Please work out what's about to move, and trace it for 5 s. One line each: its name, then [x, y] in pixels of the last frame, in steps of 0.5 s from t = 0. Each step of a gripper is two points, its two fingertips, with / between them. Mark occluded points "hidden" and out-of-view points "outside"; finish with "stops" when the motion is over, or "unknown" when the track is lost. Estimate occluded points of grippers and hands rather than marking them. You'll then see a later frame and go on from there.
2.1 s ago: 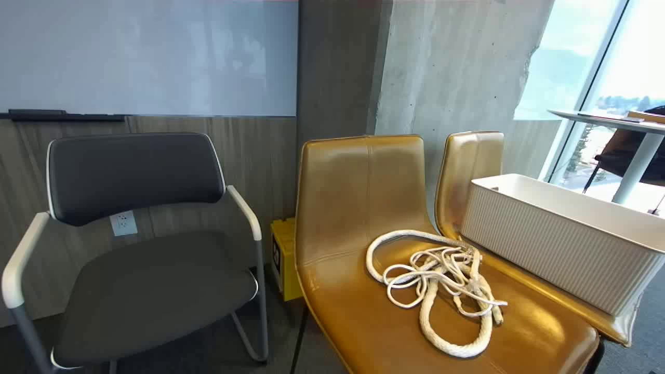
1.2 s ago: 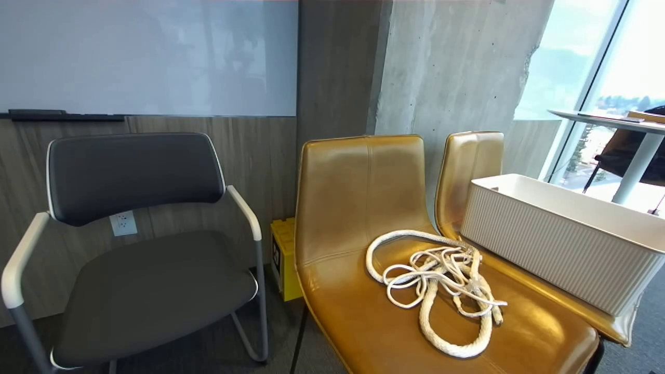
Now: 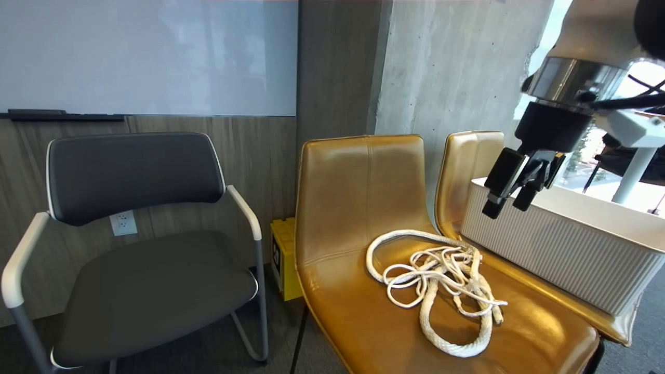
thick white rope with taped end: [456, 310] [456, 310] [456, 310] [450, 317] [444, 323] [444, 308] [453, 241] [480, 151] [533, 82] [562, 86] [575, 123]
thick white rope with frayed ends: [420, 257] [420, 257] [420, 257] [415, 261] [415, 264] [422, 269] stops
thin white cord: [439, 279] [439, 279] [439, 279] [433, 285] [428, 289] [434, 283] [447, 250] [468, 201] [501, 163] [520, 169] [526, 193]
gripper: [518, 208]/[490, 216] [496, 241]/[474, 254] [476, 254]/[456, 268] [466, 273]/[447, 288] [454, 288]/[445, 295] [456, 279]/[456, 279] [467, 190]/[467, 190] [507, 67]/[507, 67] outside [618, 15]/[618, 15] [603, 87]/[603, 87]

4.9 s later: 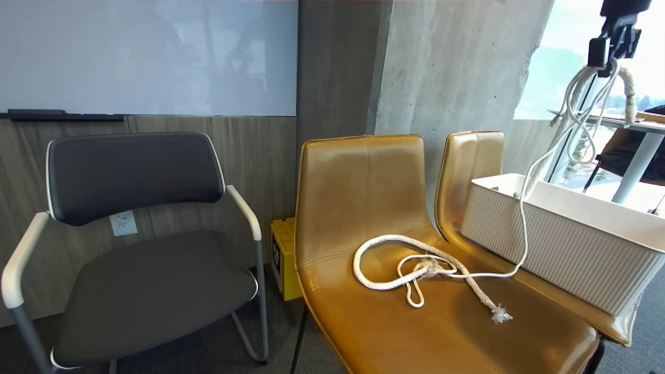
thick white rope with taped end: [576, 117] [575, 158] hidden hidden hidden hidden hidden hidden hidden hidden hidden
thin white cord: [529, 189] [504, 217] [481, 249] [474, 255] stops
gripper: [604, 78]/[604, 78] [588, 136]/[588, 136] [592, 147]/[582, 151] [574, 125]/[556, 133] [515, 157]/[502, 170] [487, 190]/[475, 209] [463, 228]/[451, 250] [453, 241]/[441, 262] [446, 245]/[434, 266] [446, 246]/[438, 258] [445, 249]/[444, 251]

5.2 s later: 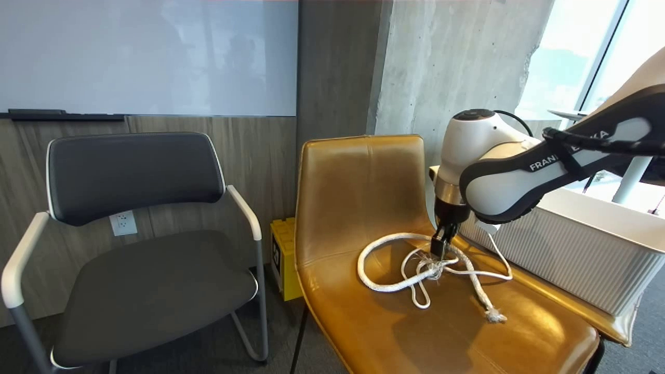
thick white rope with frayed ends: [426, 270] [435, 239] [490, 164] [543, 94] [572, 90] [573, 114] [563, 148] [553, 182] [507, 216] [499, 221] [499, 221]
thin white cord: [475, 256] [462, 232] [481, 172] [529, 128] [568, 131] [581, 146] [586, 166] [591, 186] hidden hidden hidden
gripper: [443, 251]/[442, 253] [444, 202]/[442, 204] [497, 104]/[496, 105] [588, 10]/[586, 12] [621, 16]/[619, 18] [610, 78]/[608, 79] [610, 132]/[609, 134] [612, 162]/[610, 163] [608, 161]/[597, 170] [573, 158]/[559, 174] [517, 168]/[512, 192]

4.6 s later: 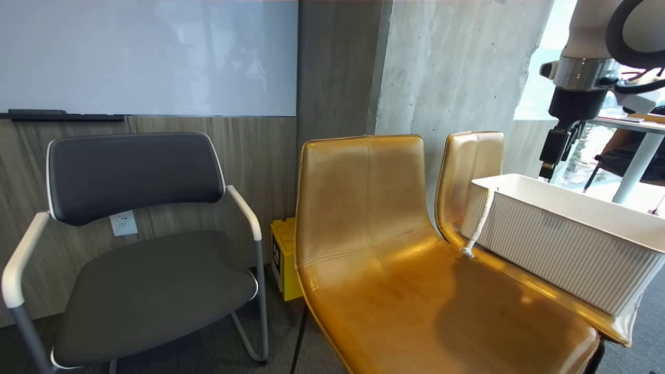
thick white rope with frayed ends: [499, 221] [499, 221] [499, 221] [499, 221] [499, 221] [498, 221] [503, 203] [529, 170] [567, 164] hidden hidden
gripper: [559, 160]/[545, 177] [509, 170]/[508, 197] [488, 189]/[499, 220] [467, 189]/[484, 218] [472, 187]/[493, 214] [481, 195]/[497, 215] [493, 195]/[496, 199] [544, 129]/[545, 131] [592, 134]/[592, 136] [585, 164]/[580, 167] [565, 170]/[554, 179]

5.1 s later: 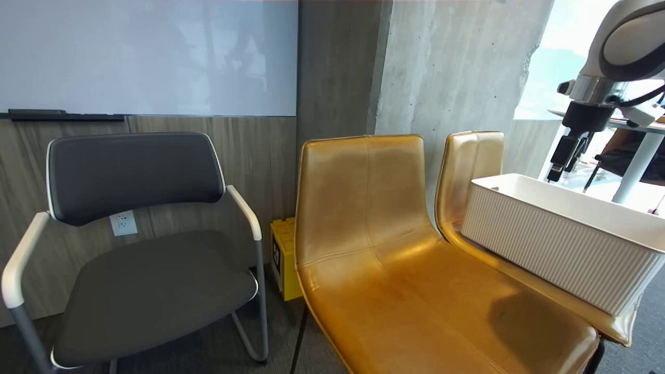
thick white rope with taped end: hidden hidden hidden hidden hidden hidden [564, 208] [558, 168] [514, 115] [433, 94] [343, 112]
thin white cord: hidden hidden hidden hidden hidden hidden [565, 214] [557, 187] [515, 148] [455, 147] [391, 179]
gripper: [566, 171]/[554, 181] [568, 194]/[555, 204] [555, 220]/[541, 230] [554, 247]/[540, 257] [559, 263]/[550, 270] [556, 267]/[555, 268] [556, 236]/[556, 236] [560, 167]/[560, 167] [522, 102]/[522, 102] [438, 80]/[438, 80] [325, 102]/[325, 102]

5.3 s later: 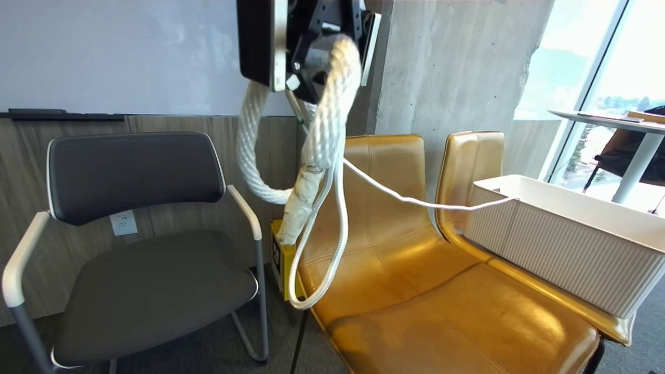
thick white rope with taped end: [299, 133] [396, 143] [443, 189] [431, 255] [429, 306] [434, 317] stops
thin white cord: [356, 202] [427, 204] [454, 232] [448, 265] [444, 279] stops
gripper: [310, 120]/[310, 120] [406, 131]/[406, 131] [446, 178]/[446, 178] [468, 180]/[459, 186] [491, 143]/[467, 160] [510, 136]/[490, 155] [513, 152]/[506, 171] [502, 185]/[499, 206] [498, 189]/[497, 210] [494, 204]/[496, 226] [495, 210]/[496, 224]

